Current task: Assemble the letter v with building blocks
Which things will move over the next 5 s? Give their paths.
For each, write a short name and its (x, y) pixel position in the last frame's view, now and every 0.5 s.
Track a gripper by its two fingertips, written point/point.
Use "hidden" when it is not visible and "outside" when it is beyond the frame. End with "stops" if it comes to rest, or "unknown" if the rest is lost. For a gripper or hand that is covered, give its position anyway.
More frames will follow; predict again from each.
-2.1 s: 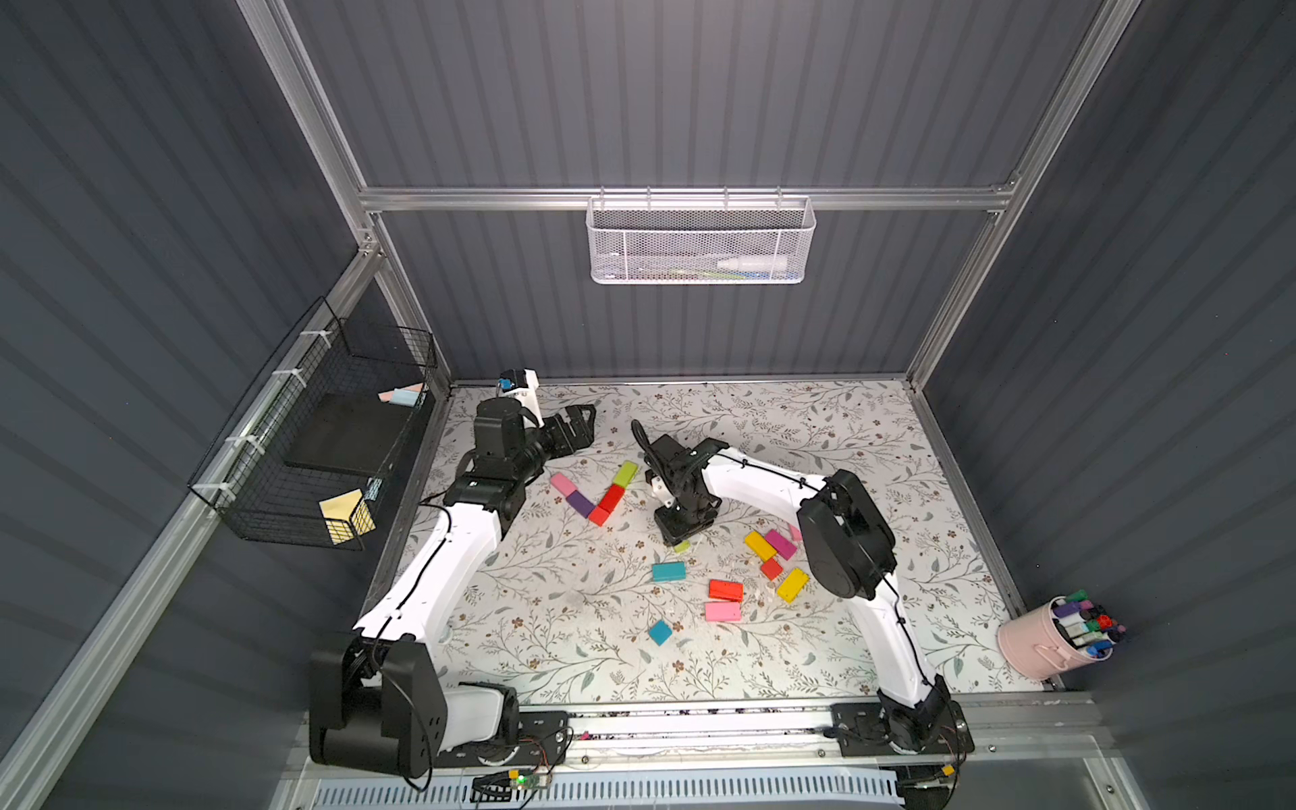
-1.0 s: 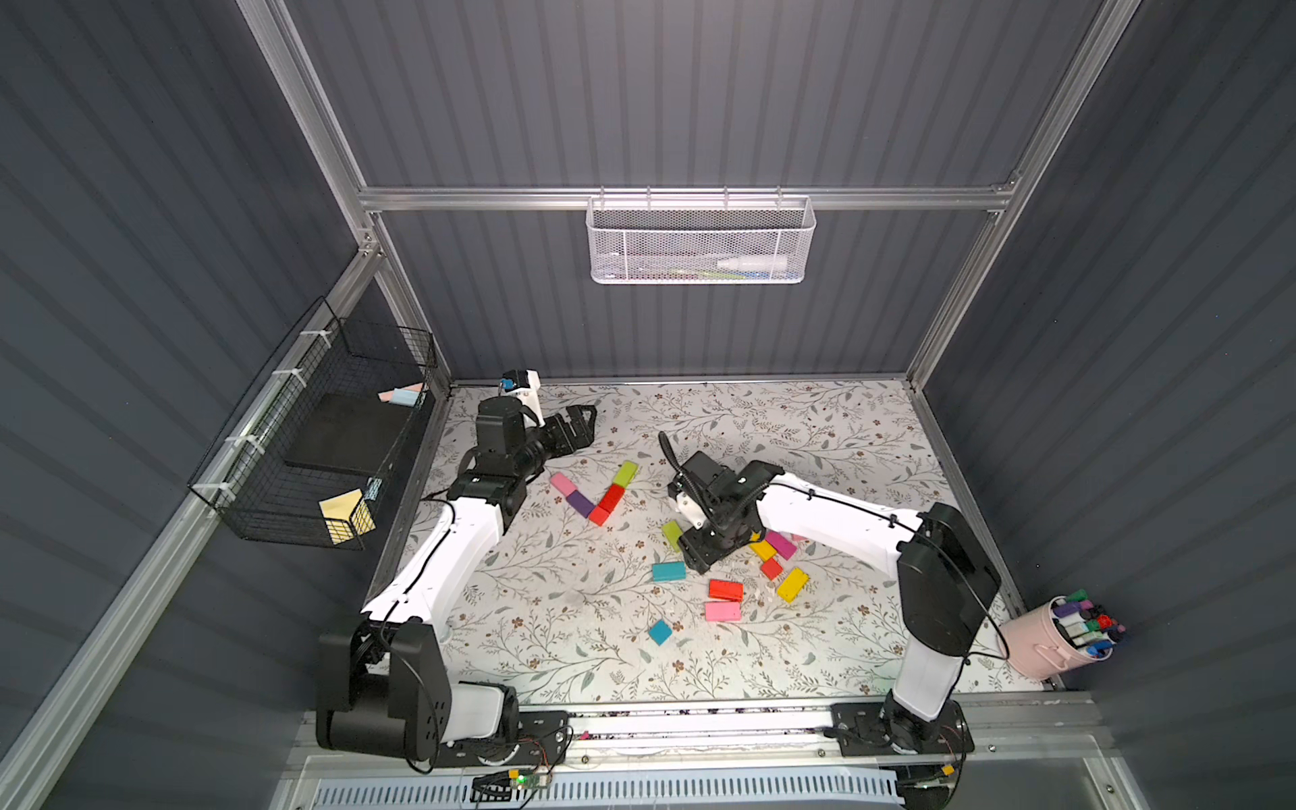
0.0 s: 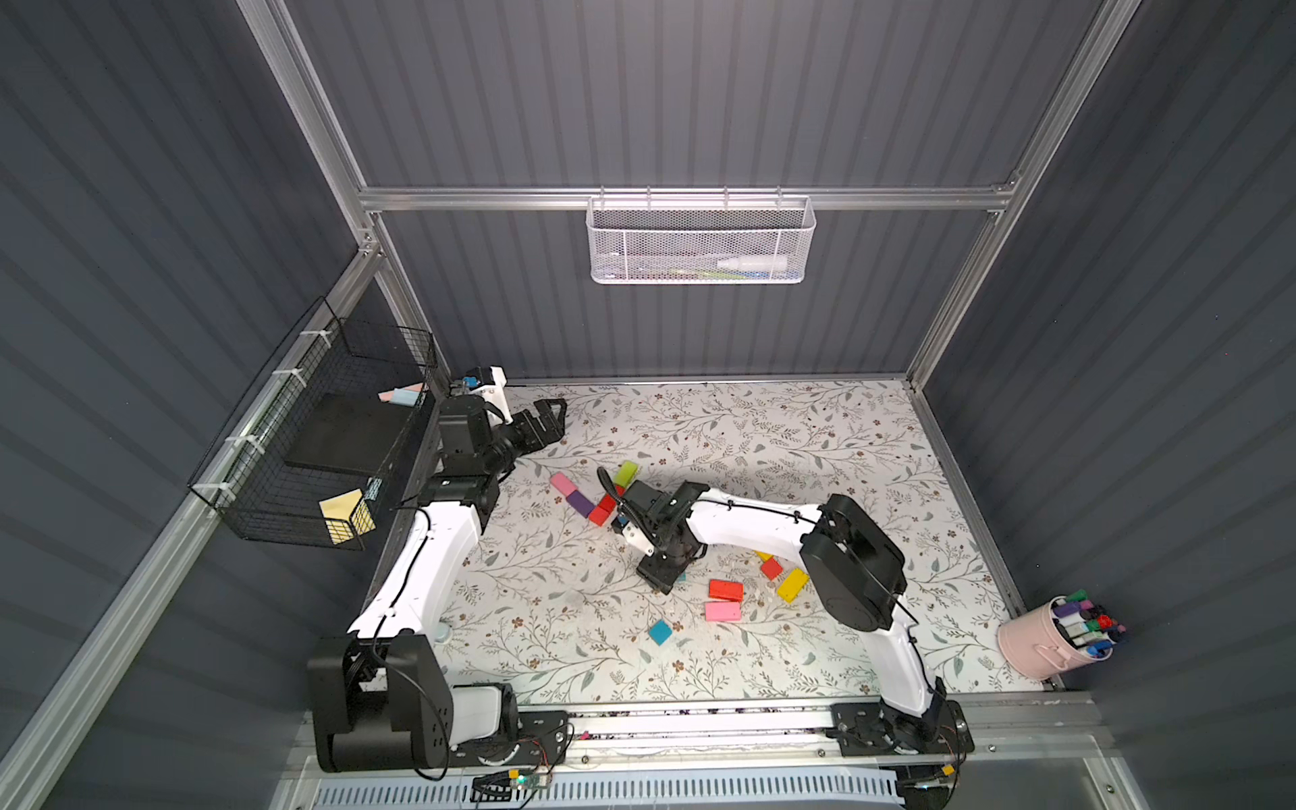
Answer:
robot's right gripper: (653, 589)/(670, 564) (662, 590)/(677, 569) (682, 584)/(690, 573) (694, 569)/(704, 559) (695, 579)/(706, 571) (691, 577)/(703, 570) (691, 577)/(703, 570) (688, 573)/(700, 565) (687, 571)/(699, 564) (684, 572)/(715, 554) (675, 569)/(705, 547)

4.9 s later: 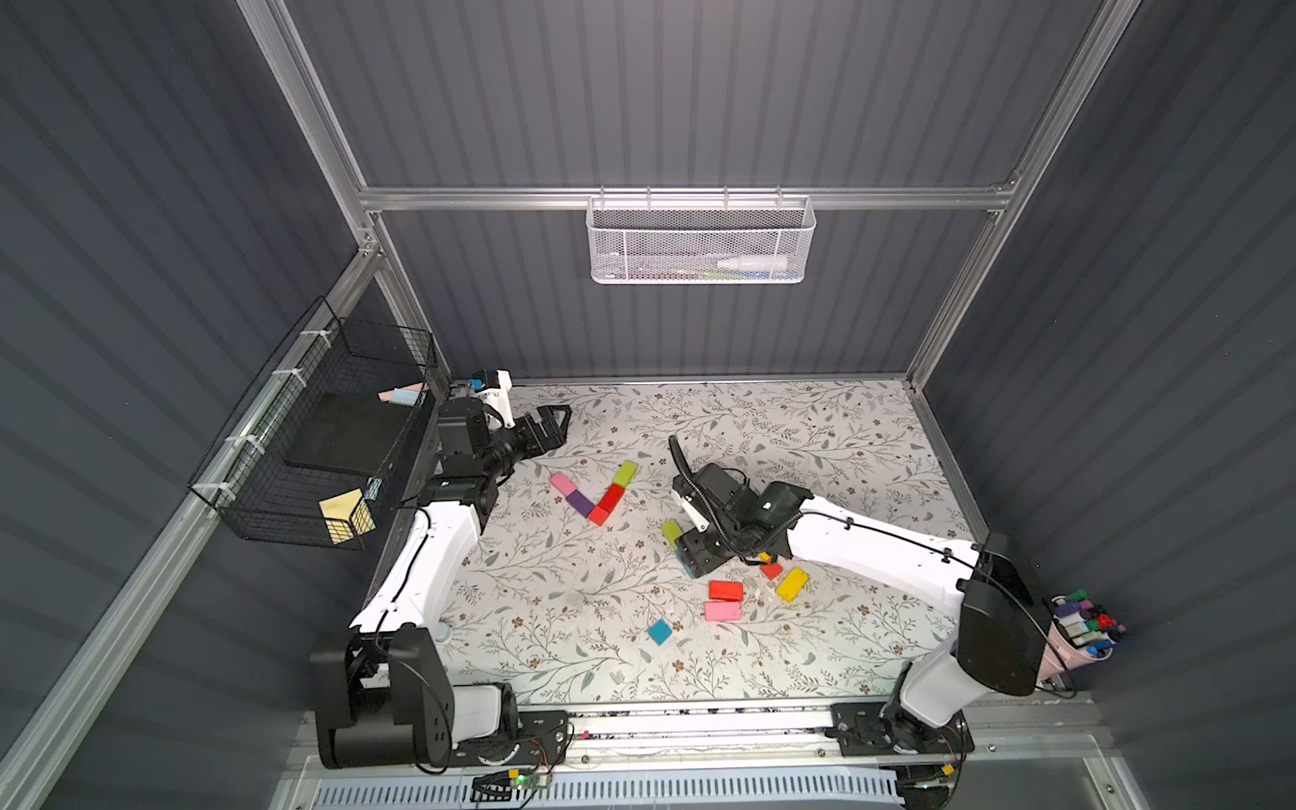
red rectangular block: (725, 591) (725, 591) (725, 591) (725, 599) (732, 635) stops
pink rectangular block: (723, 612) (723, 612) (723, 612) (723, 618) (734, 655) stops
robot's left gripper: (529, 421)/(569, 409) (529, 422)/(569, 410) (529, 421)/(569, 410) (529, 421)/(569, 410) (529, 421)/(569, 410) (543, 428)/(576, 419) (612, 439)/(639, 445) (591, 428)/(625, 435) (590, 433)/(624, 438) (609, 427)/(639, 432) (643, 422)/(674, 429)
robot's right gripper: (681, 559)/(712, 540) (677, 587)/(706, 568) (734, 567)/(736, 566) (721, 588)/(722, 588) (725, 623)/(727, 622) (670, 598)/(698, 584) (652, 632)/(678, 611) (649, 642)/(674, 620) (659, 640)/(670, 629) (708, 619)/(719, 609) (715, 605)/(725, 595)

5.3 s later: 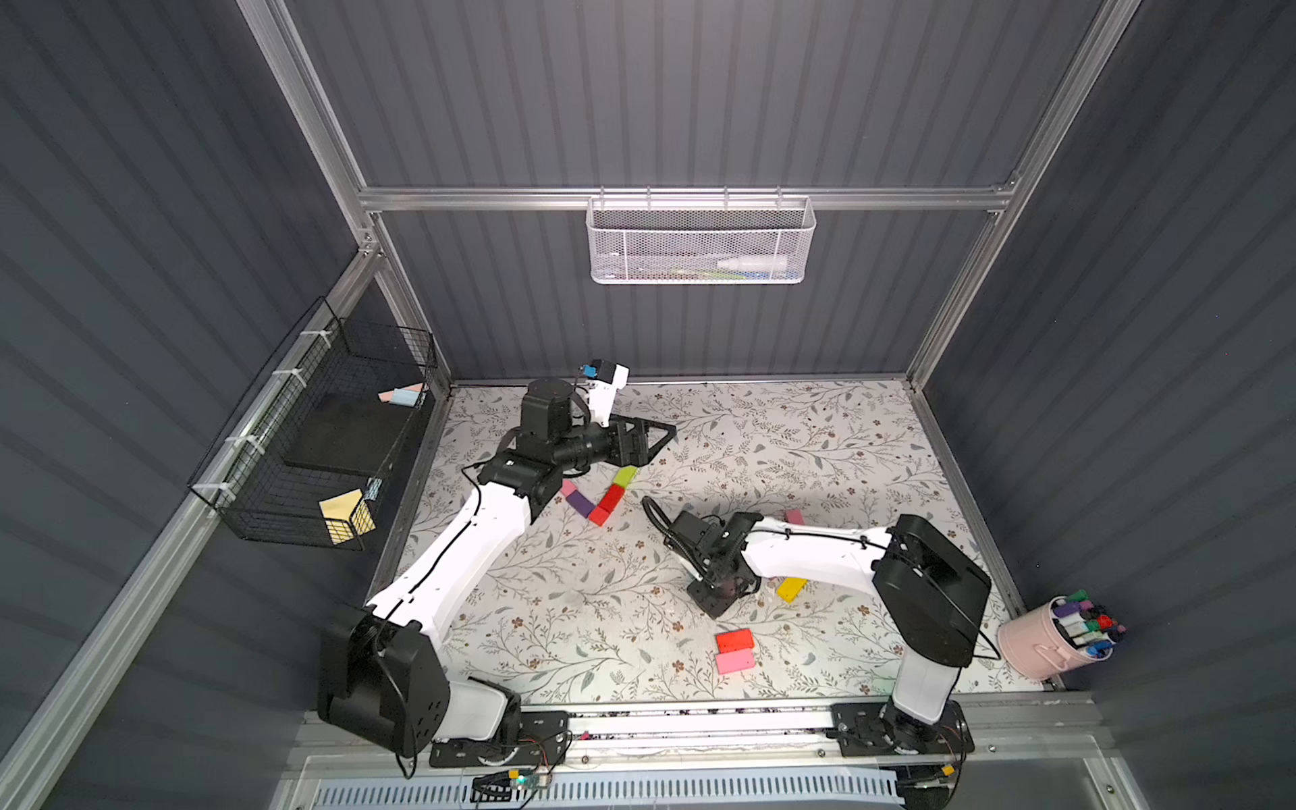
robot's left gripper: (644, 425)/(676, 431) (644, 424)/(676, 431) (647, 436)/(678, 439) (644, 456)/(673, 459) (640, 483)/(659, 484) (670, 555)/(687, 555) (672, 570)/(690, 570) stops
robot's right gripper: (709, 604)/(719, 594) (704, 601)/(717, 588) (703, 569)/(726, 554) (724, 615)/(725, 614) (716, 617)/(717, 617) (713, 604)/(714, 604) stops

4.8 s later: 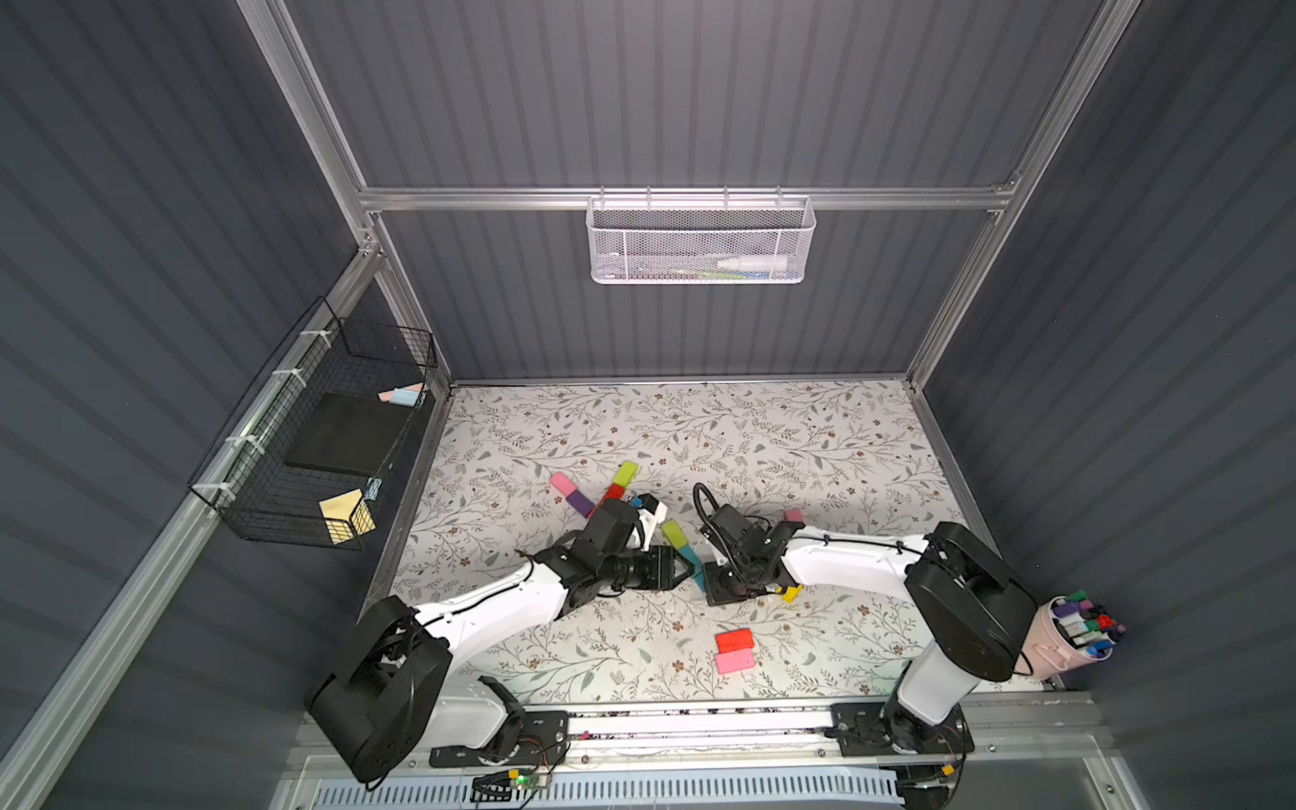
robot's left gripper: (675, 570)/(694, 570) (676, 571)/(695, 571) (685, 540)/(712, 546) (730, 594)/(771, 623) (759, 553)/(808, 579) (728, 576)/(769, 607) (710, 620)/(748, 656) (714, 622)/(753, 655) (724, 623)/(753, 646) (716, 630)/(746, 655) (728, 634)/(742, 646)
robot's right gripper: (711, 595)/(712, 594) (719, 598)/(720, 598) (746, 597)/(778, 591) (778, 518)/(817, 526) (798, 488)/(832, 505) (788, 491)/(821, 508) (783, 506)/(816, 524) stops

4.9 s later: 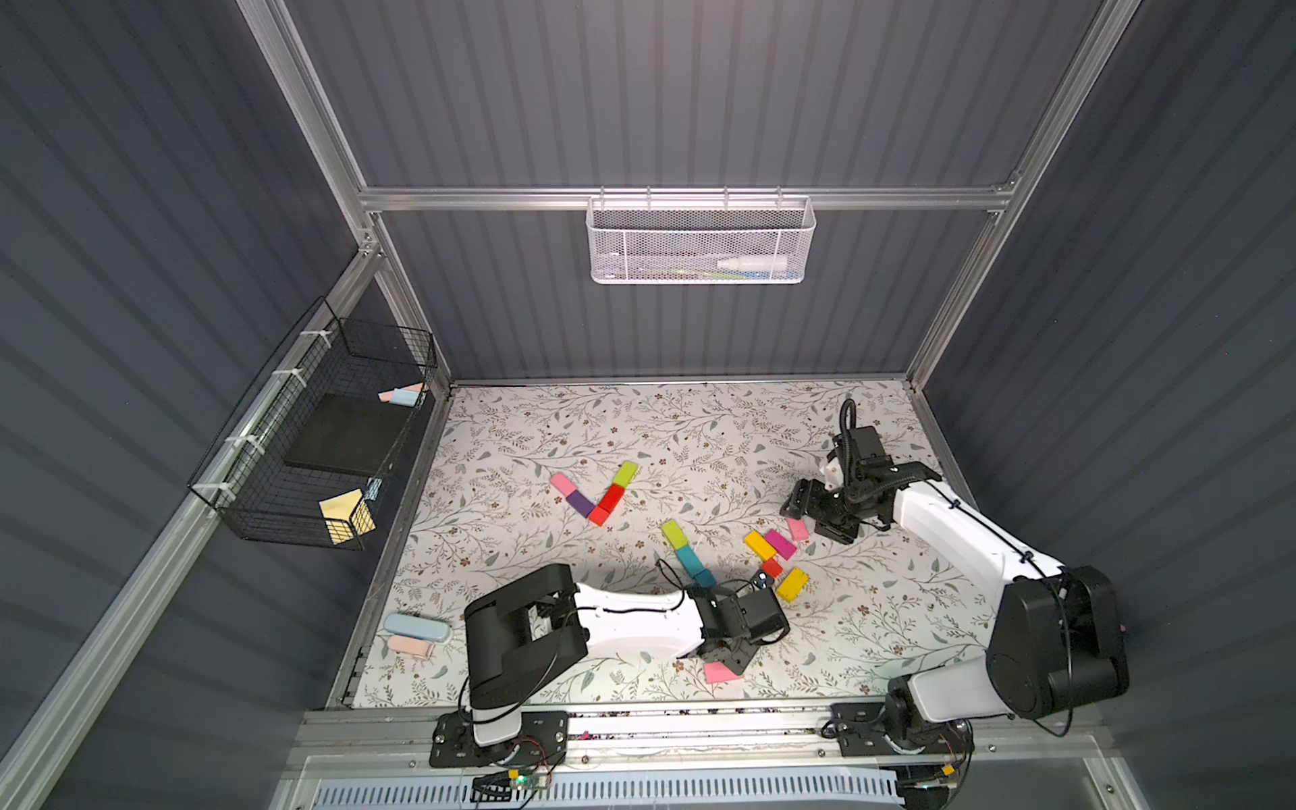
robot's left gripper: (726, 634)/(740, 645) (741, 555)/(756, 565) (723, 520)/(736, 529) (720, 542)/(733, 552) (724, 552)/(736, 562) (726, 557)/(738, 567) (723, 555)/(736, 565) (717, 553)/(729, 563) (717, 554)/(729, 565) (712, 543)/(737, 566) (662, 428)/(706, 438)
robot's right gripper: (781, 512)/(814, 529) (780, 513)/(812, 530) (776, 503)/(808, 520) (775, 505)/(807, 522) (775, 505)/(807, 522) (775, 505)/(807, 522) (775, 505)/(807, 522) (774, 505)/(807, 522) (774, 505)/(806, 522) (774, 505)/(806, 522) (745, 525)/(779, 535)

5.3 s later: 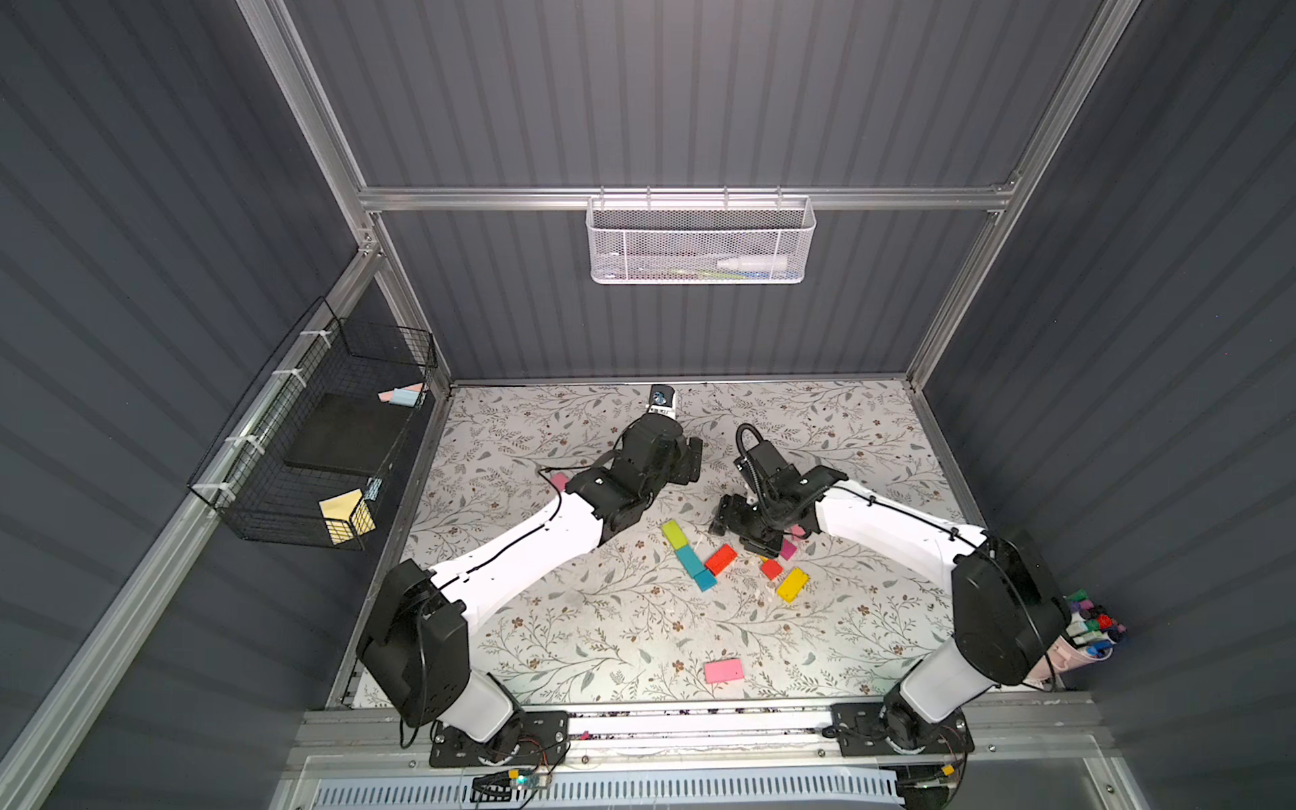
robot's left gripper: (653, 434)/(697, 442) (627, 436)/(676, 440) (609, 426)/(661, 428) (608, 428)/(661, 429) (606, 428)/(659, 429) (605, 428)/(658, 428) (606, 428)/(658, 428) (609, 430)/(661, 431) stops
robot's right gripper: (710, 530)/(744, 546) (726, 501)/(741, 517) (711, 537)/(732, 562) (714, 545)/(729, 566) (714, 551)/(728, 570) (716, 555)/(725, 568) (722, 564)/(731, 577) (721, 564)/(731, 577) (720, 564)/(730, 577) (713, 558)/(730, 581) (728, 547)/(757, 579)

